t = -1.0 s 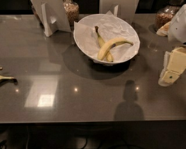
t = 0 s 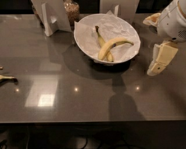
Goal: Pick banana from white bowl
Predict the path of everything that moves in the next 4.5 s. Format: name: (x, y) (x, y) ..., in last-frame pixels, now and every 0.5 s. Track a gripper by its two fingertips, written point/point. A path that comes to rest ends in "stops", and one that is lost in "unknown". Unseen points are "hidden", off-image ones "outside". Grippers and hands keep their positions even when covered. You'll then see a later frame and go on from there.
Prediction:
robot gripper: (144, 22)/(150, 74) (128, 13)/(137, 60) (122, 5)/(130, 50) (118, 10)/(128, 48) (115, 14)/(126, 46) (113, 22)/(123, 48) (111, 29)/(119, 49) (110, 36)/(116, 50) (108, 39)/(113, 49) (110, 39)/(115, 48)

